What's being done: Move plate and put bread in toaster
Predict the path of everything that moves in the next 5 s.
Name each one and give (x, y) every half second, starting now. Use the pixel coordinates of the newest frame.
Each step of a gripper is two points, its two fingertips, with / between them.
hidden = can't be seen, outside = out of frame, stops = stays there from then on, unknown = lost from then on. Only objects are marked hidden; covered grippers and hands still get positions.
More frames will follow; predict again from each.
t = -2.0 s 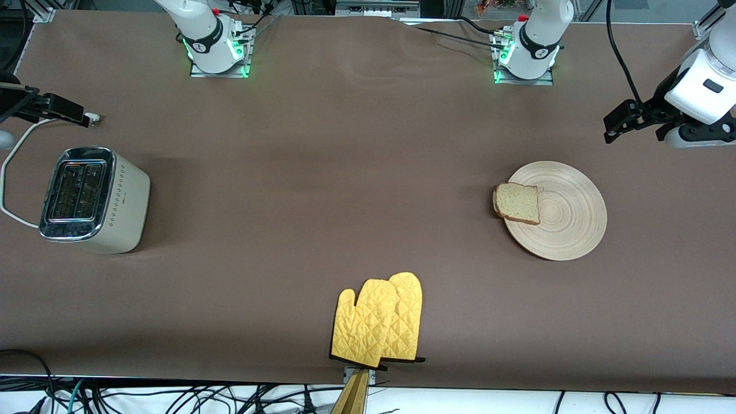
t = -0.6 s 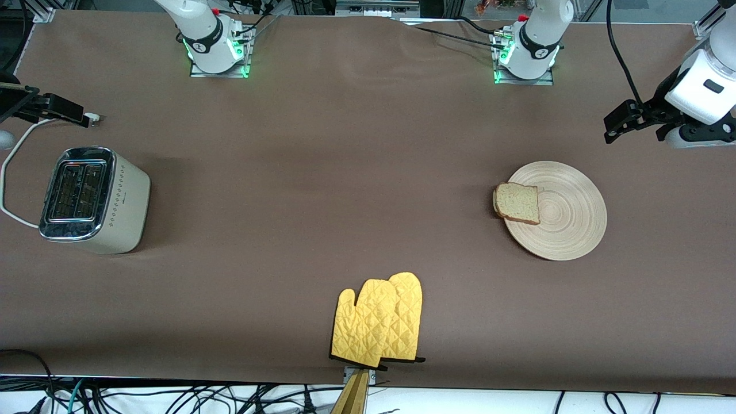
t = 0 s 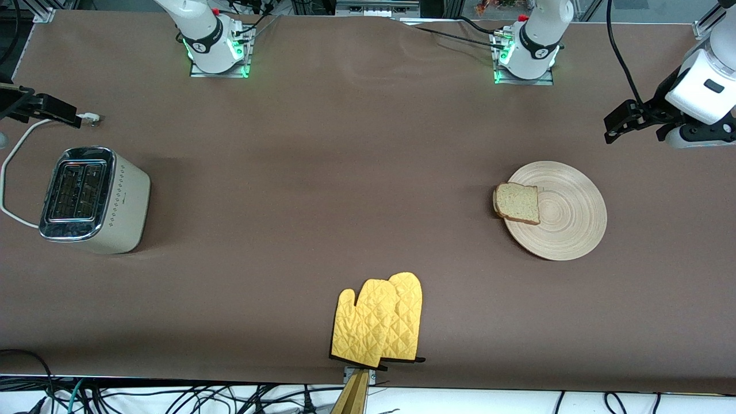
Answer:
robot's left gripper: (608, 139)/(656, 136) (606, 140)/(654, 137) (577, 133)/(626, 134) (607, 152)/(652, 146) (610, 159)/(656, 156) (618, 170)/(650, 173) (614, 180)/(632, 185) (618, 185)/(628, 195) (603, 197)/(608, 206) (589, 199)/(593, 207) (578, 204)/(580, 207)
robot's right gripper: (31, 118)/(77, 123) (28, 120)/(74, 125) (24, 121)/(70, 126) (19, 124)/(65, 130) (18, 125)/(65, 131) (18, 127)/(64, 133) (18, 129)/(64, 134) (26, 134)/(71, 139) (30, 140)/(75, 144) stops

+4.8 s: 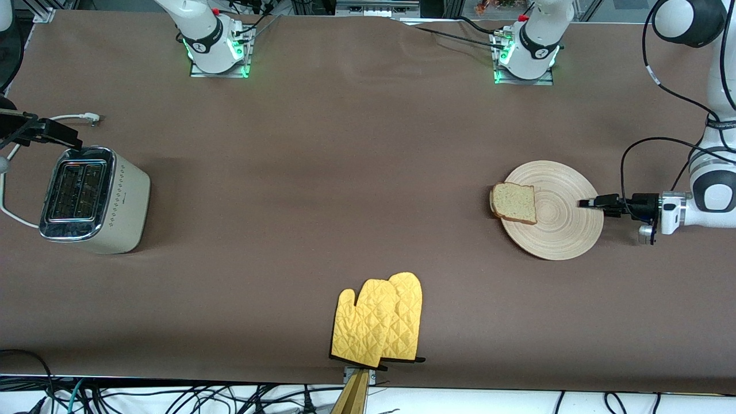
round wooden plate: (552, 210) (546, 210) (527, 212) (485, 217) (434, 220) (378, 221) (360, 219) (351, 217) stops
slice of bread: (514, 202) (508, 200) (491, 199) (451, 203) (400, 209) (344, 213) (328, 213) stops
robot's left gripper: (580, 203)/(582, 207) (578, 205)/(579, 207) (559, 210)/(559, 211) (527, 217)/(527, 218) (464, 222)/(464, 222) (413, 219)/(414, 220) (384, 212)/(385, 212) (385, 212)/(388, 213) (401, 219)/(410, 221) (495, 218)/(512, 226) (561, 182)/(593, 192)
robot's right gripper: (32, 142)/(77, 145) (32, 142)/(77, 146) (32, 142)/(77, 146) (32, 142)/(77, 146) (31, 142)/(77, 146) (29, 141)/(74, 146) (28, 141)/(73, 146) (29, 141)/(73, 146) (32, 143)/(76, 147) (68, 154)/(107, 155) (159, 184)/(183, 185)

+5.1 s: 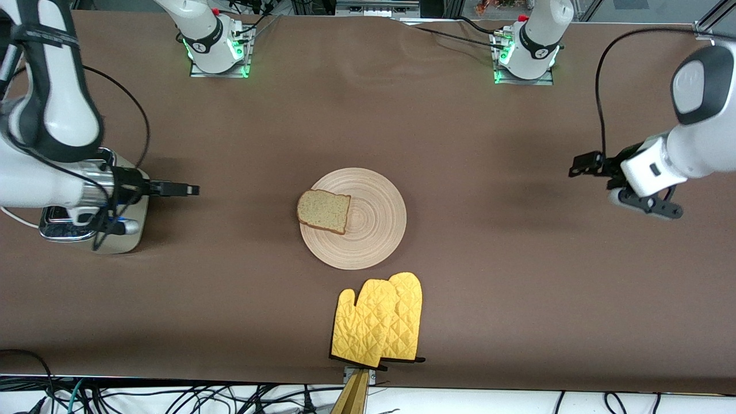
slice of bread: (324, 210) (324, 210) (324, 210) (324, 210) (324, 211) (323, 211) (286, 211) (231, 208) (177, 204) (128, 192) (81, 179)
robot's left gripper: (570, 174)/(605, 185) (615, 148)/(663, 159) (616, 144)/(660, 151) (612, 140)/(656, 144) (622, 141)/(668, 144) (639, 139)/(688, 141) (632, 142)/(680, 144) stops
robot's right gripper: (172, 188)/(194, 189) (238, 201)/(258, 203) (270, 204)/(286, 200) (288, 206)/(303, 202) (301, 204)/(309, 202) (304, 206)/(304, 205) (287, 214)/(288, 214) (236, 216)/(237, 215) (155, 202)/(156, 202) (80, 178)/(82, 178) (37, 166)/(40, 166)

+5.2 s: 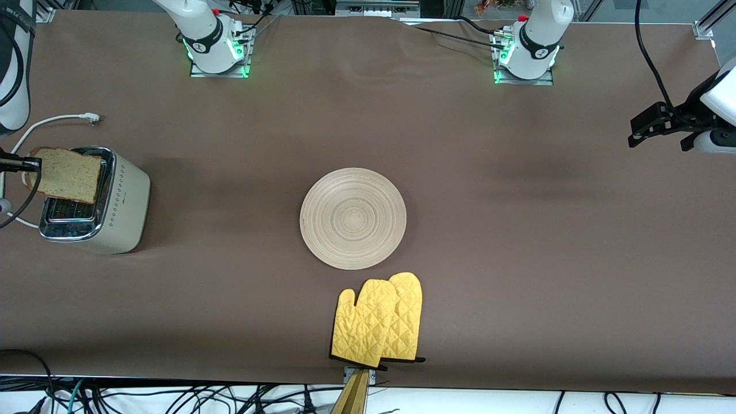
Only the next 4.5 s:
slice of bread: (64, 175) (65, 182) (63, 183) (57, 184) (63, 188) (68, 191) (73, 193) stops
robot's right gripper: (33, 166)/(35, 166) (37, 176)/(39, 176) (34, 177)/(36, 177) (28, 175)/(30, 175) (34, 180)/(37, 180) (38, 187)/(48, 188) (28, 185)/(72, 186) (47, 170)/(90, 168) (26, 153)/(71, 151) (21, 127)/(64, 125)

